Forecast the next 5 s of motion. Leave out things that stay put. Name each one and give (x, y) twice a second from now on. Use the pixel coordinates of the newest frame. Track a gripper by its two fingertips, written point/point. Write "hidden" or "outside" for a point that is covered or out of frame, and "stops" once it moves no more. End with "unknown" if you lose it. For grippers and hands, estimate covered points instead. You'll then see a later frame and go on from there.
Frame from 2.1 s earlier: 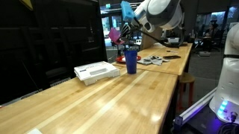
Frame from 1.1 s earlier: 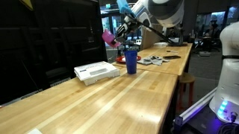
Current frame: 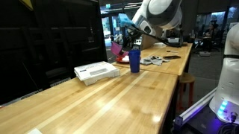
pink plastic bowl: (119, 50) (113, 44) (114, 39) (116, 34) (117, 26) (118, 29) (122, 50) (123, 52) (125, 54) (123, 53) (117, 51)
blue plastic cup: (134, 61) (134, 61) (134, 61) (134, 61) (134, 61) (136, 61) (143, 60) (145, 59) stops
gripper: (120, 55)/(120, 55) (114, 48)/(114, 48) (114, 44)/(114, 44) (115, 39)/(115, 39) (117, 30)/(117, 30) (117, 34)/(117, 34) (122, 55)/(122, 54) (122, 55)/(122, 54) (125, 59)/(125, 58) (124, 58)/(124, 58) (121, 55)/(121, 54)

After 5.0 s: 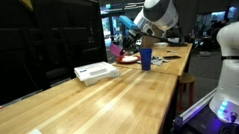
pink plastic bowl: (117, 51) (126, 55) (126, 56) (118, 54) (116, 57) (117, 57) (118, 57) (116, 49) (118, 46) (120, 47) (122, 49)
gripper: (121, 55)/(121, 54) (133, 57)/(132, 57) (135, 59)/(134, 59) (125, 58)/(124, 58) (123, 61)/(122, 61) (122, 62)/(122, 61) (123, 62)/(123, 61) (118, 53)/(117, 53) (118, 48)/(118, 48) (120, 51)/(120, 51) (123, 54)/(123, 54)

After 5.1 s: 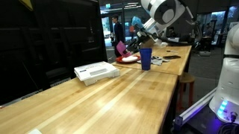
pink plastic bowl: (123, 49) (124, 47) (126, 46) (127, 44) (128, 43) (132, 42) (131, 41) (123, 40) (119, 42) (131, 49) (137, 48)
gripper: (123, 54)/(123, 54) (124, 51)/(124, 51) (125, 50)/(125, 50) (125, 49)/(125, 49) (127, 49)/(127, 49) (131, 47)/(131, 47) (131, 47)/(131, 47) (126, 46)/(126, 46) (121, 47)/(121, 47) (134, 54)/(134, 54) (139, 53)/(139, 53)

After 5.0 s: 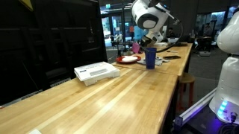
pink plastic bowl: (137, 48) (140, 46) (143, 45) (147, 43) (162, 48) (168, 54) (166, 60) (167, 59) (171, 59) (176, 58) (175, 56)
gripper: (139, 53)/(139, 53) (137, 49)/(137, 48) (143, 47)/(143, 47) (150, 48)/(150, 48) (164, 53)/(164, 53) (172, 59)/(172, 59) (170, 64)/(170, 64) (169, 64)/(169, 63) (177, 63)/(177, 63) (184, 62)/(183, 61) (181, 58)/(181, 58)

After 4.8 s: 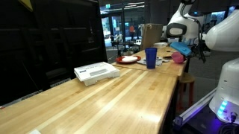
pink plastic bowl: (178, 57) (170, 54) (163, 51) (164, 51) (166, 48) (164, 43) (162, 40) (158, 40) (156, 39) (155, 38) (154, 37)
gripper: (185, 60)/(184, 60) (169, 55)/(169, 54) (168, 55)/(168, 54) (170, 54)/(169, 54) (172, 51)/(172, 51) (171, 47)/(170, 47) (168, 43)/(168, 43) (164, 43)/(164, 43) (163, 42)/(162, 41) (162, 40)/(162, 39) (161, 39)/(161, 39)

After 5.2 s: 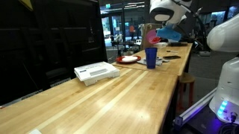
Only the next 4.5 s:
pink plastic bowl: (153, 37) (153, 37) (152, 37) (152, 38) (152, 38) (151, 38) (150, 39) stops

